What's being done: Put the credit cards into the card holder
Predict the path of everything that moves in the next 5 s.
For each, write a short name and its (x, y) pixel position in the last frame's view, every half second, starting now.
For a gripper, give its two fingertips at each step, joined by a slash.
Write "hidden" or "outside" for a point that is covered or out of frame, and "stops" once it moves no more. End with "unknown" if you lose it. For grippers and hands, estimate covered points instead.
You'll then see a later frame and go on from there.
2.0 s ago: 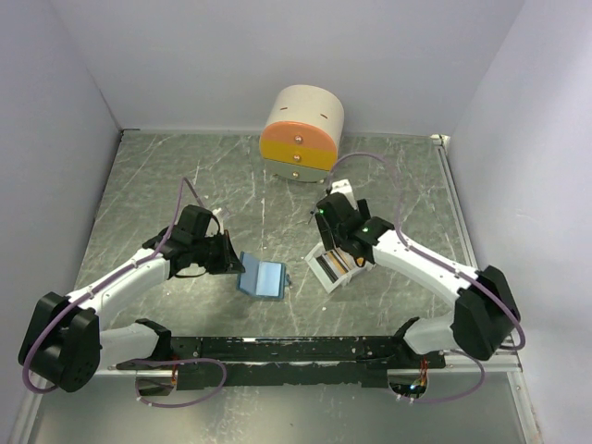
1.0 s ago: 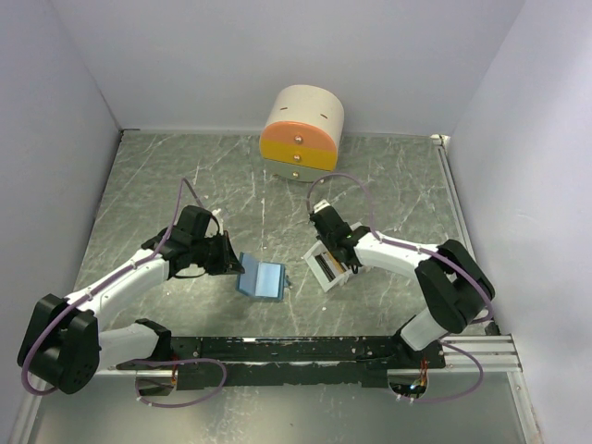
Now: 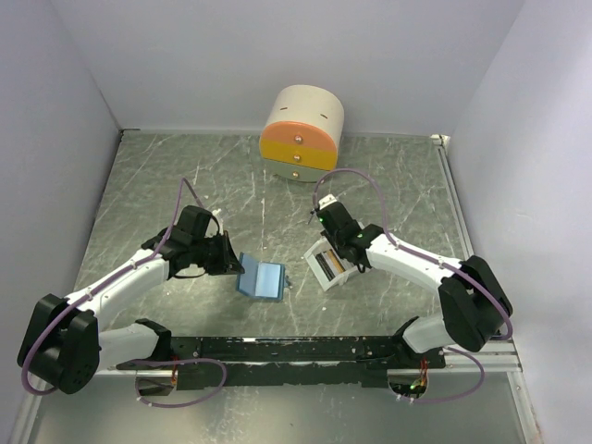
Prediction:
orange card with black stripe: (338, 260) (339, 257) (342, 250) (343, 236) (309, 239) (289, 260) (276, 280) (279, 281) (274, 282) stops
robot's left gripper: (243, 271)/(243, 271) (243, 271)/(243, 271) (244, 270)/(244, 270) (248, 274)/(248, 274) (245, 277)/(246, 277) (240, 280)/(242, 279) (232, 284)/(237, 282) (229, 285)/(231, 285) (241, 282)/(241, 282) (238, 288)/(242, 286) (234, 290)/(235, 289)
robot's right gripper: (347, 244)/(348, 243) (346, 240)/(347, 239) (349, 233)/(350, 233) (342, 215)/(344, 214) (309, 226)/(310, 227) (285, 251)/(286, 252) (277, 266)/(279, 266) (283, 266)/(284, 267) (274, 266)/(275, 267) stops

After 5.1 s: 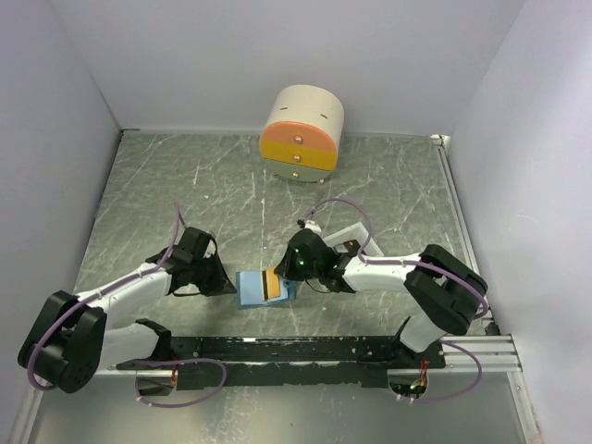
robot's left gripper: (235, 290)/(235, 290) (235, 291)/(235, 291) (235, 291)/(235, 291) (235, 291)/(235, 291) (235, 291)/(235, 291) (235, 291)/(235, 291) (235, 291)/(235, 291) (236, 290)/(236, 290) (238, 290)/(238, 290) (234, 284)/(236, 283) (230, 275)/(236, 272)
robot's right gripper: (276, 271)/(277, 271) (278, 272)/(279, 272) (277, 273)/(278, 273) (276, 273)/(277, 273) (270, 275)/(271, 275) (272, 271)/(282, 273) (266, 275)/(281, 277) (257, 279)/(272, 282) (248, 279)/(263, 282) (252, 277)/(268, 279) (260, 280)/(274, 281)

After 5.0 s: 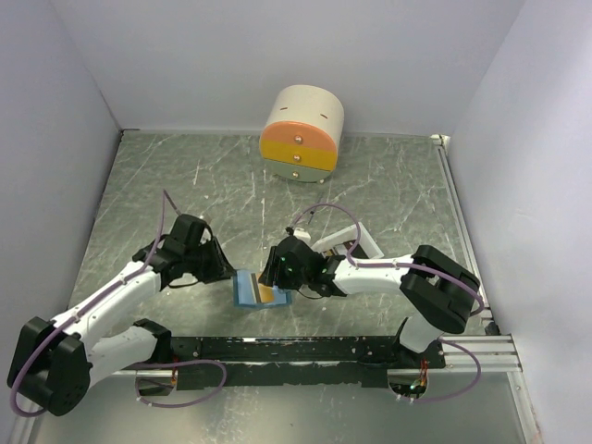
robot's left gripper: (230, 276)/(236, 273) (232, 292)/(232, 292) (235, 292)/(235, 292) (237, 290)/(237, 290) (233, 272)/(243, 267) (227, 261)/(239, 258) (226, 264)/(237, 261) (226, 264)/(237, 261) (226, 265)/(237, 261) (230, 263)/(241, 260) (236, 262)/(246, 259)
robot's right gripper: (260, 280)/(273, 282) (257, 284)/(273, 286) (249, 286)/(263, 288) (251, 286)/(265, 286) (286, 251)/(304, 248) (335, 241)/(344, 238) (333, 248)/(342, 244) (339, 249)/(341, 248) (345, 243)/(346, 242) (337, 245)/(346, 242) (318, 258)/(344, 243)

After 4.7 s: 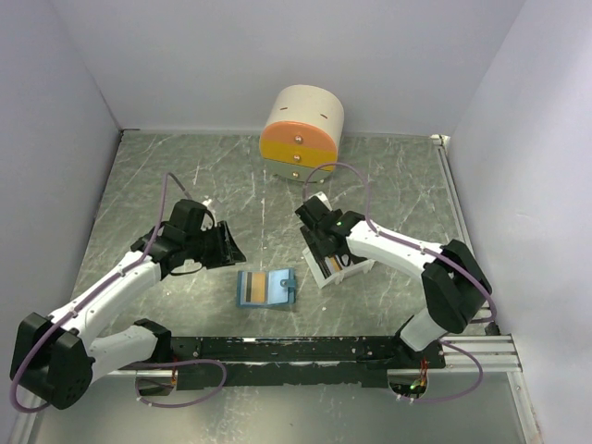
black credit card: (337, 264) (337, 264) (336, 264) (334, 264) (334, 264) (334, 263) (334, 262) (334, 261) (334, 259) (336, 254) (329, 236)
robot's right gripper: (323, 253)/(344, 243) (321, 264)/(348, 247) (331, 255)/(355, 240) (340, 249)/(356, 239) (345, 245)/(355, 239) (348, 244)/(358, 238) (350, 242)/(357, 238) (350, 240)/(354, 238) (350, 239)/(351, 238) (344, 232)/(345, 231) (327, 222)/(329, 222)

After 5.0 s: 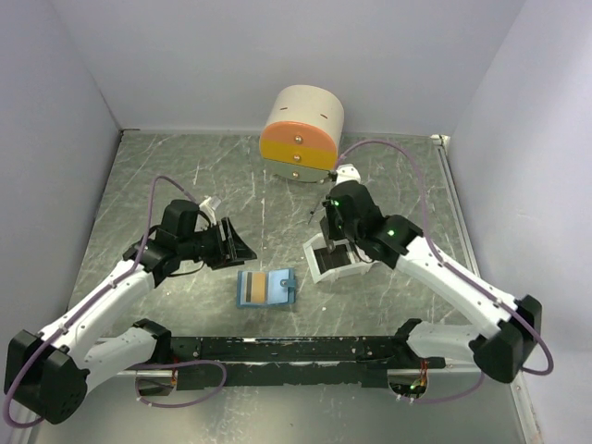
black credit card: (328, 235) (291, 247) (280, 252) (273, 258) (265, 271) (257, 285) (259, 286) (260, 287) stops
robot's left gripper: (244, 261)/(256, 255) (257, 258)/(264, 250) (262, 257)/(265, 251) (265, 255)/(265, 253) (264, 257)/(264, 257) (254, 278)/(254, 278) (252, 281)/(252, 281) (255, 282)/(255, 282) (259, 283)/(259, 283) stops
robot's right gripper: (327, 222)/(328, 222) (300, 234)/(301, 234) (289, 237)/(289, 238) (284, 241)/(285, 241) (282, 247)/(286, 249) (281, 262)/(295, 263) (280, 277)/(293, 275) (288, 280)/(295, 278) (291, 280)/(296, 279) stops

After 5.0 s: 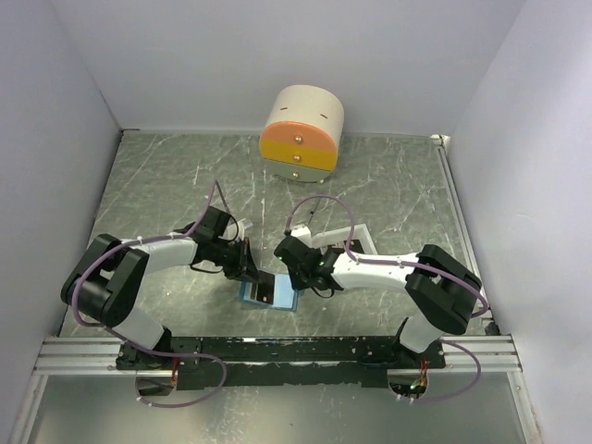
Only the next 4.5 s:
robot's right gripper: (294, 281)/(298, 280) (294, 281)/(297, 280) (294, 282)/(300, 280) (295, 288)/(302, 287) (295, 289)/(302, 288) (296, 289)/(302, 288) (294, 289)/(299, 288) (290, 290)/(295, 290) stops

